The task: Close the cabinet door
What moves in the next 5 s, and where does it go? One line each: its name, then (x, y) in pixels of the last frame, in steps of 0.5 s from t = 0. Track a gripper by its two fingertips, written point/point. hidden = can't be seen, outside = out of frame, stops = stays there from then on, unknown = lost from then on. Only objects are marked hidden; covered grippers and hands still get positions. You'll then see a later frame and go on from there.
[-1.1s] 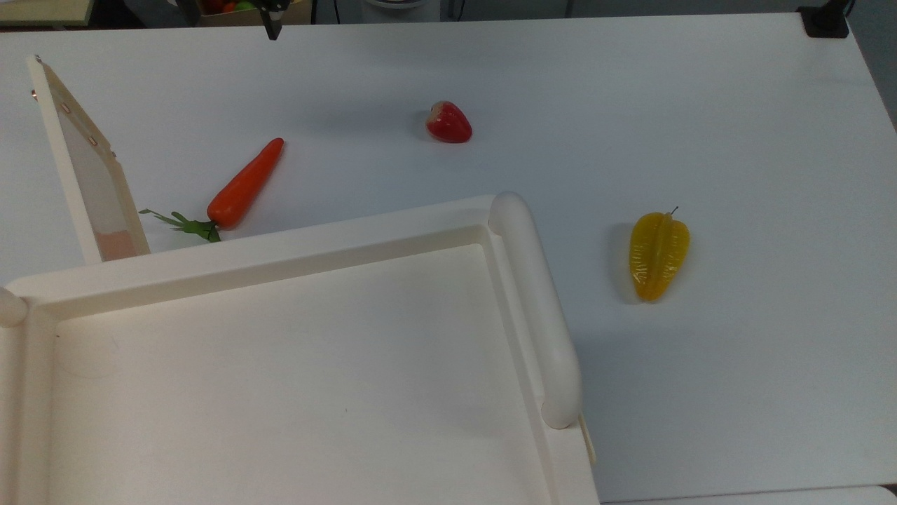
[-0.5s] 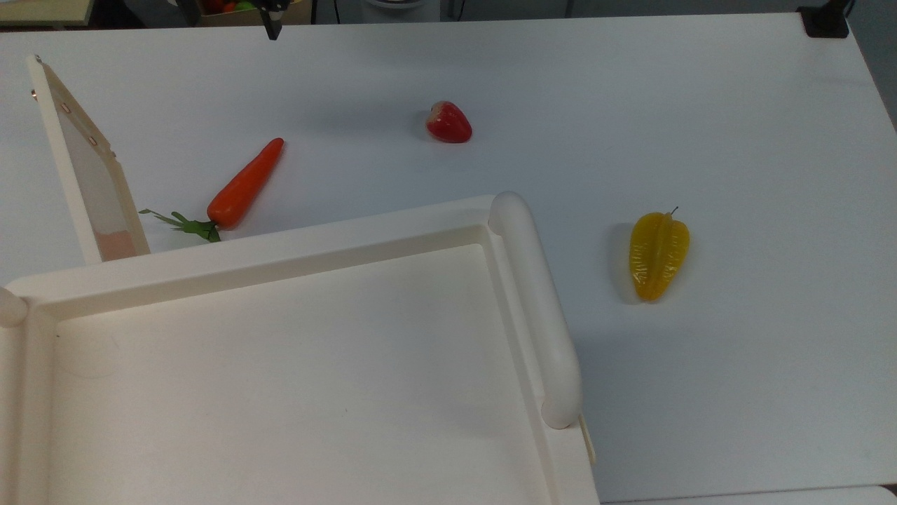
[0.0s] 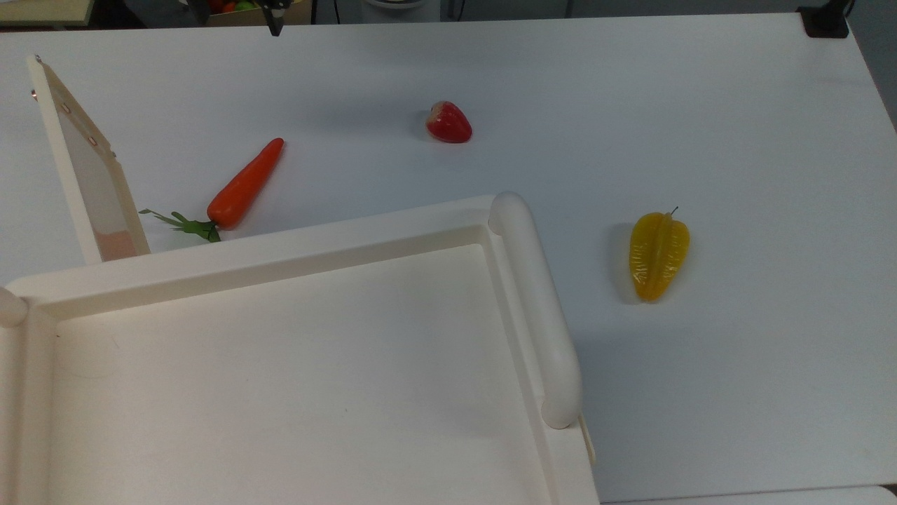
white cabinet door: (91, 171) (91, 171) (91, 171) (91, 171) (91, 171) (112, 174) (266, 194) hidden hidden hidden hidden
black robot gripper: (202, 20)/(276, 34) (158, 17)/(219, 24) outside (21, 53)/(31, 52) outside (26, 143)/(38, 141) (108, 173)/(119, 172) (229, 211)/(240, 209) (296, 240)/(307, 238) (335, 260)/(345, 259) (343, 253)/(354, 252)

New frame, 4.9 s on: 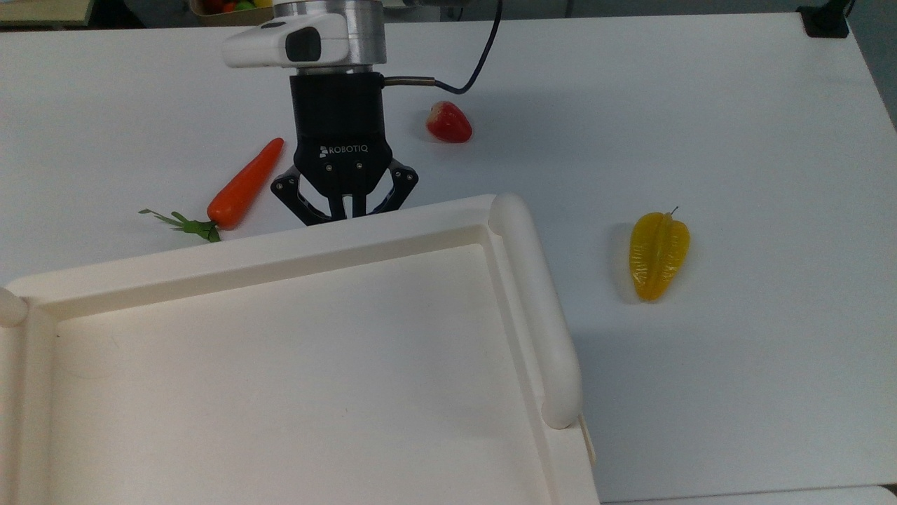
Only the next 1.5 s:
black robot gripper: (345, 257)/(356, 255) (326, 225)/(337, 224) (272, 98)/(283, 97) (220, 30)/(278, 29)

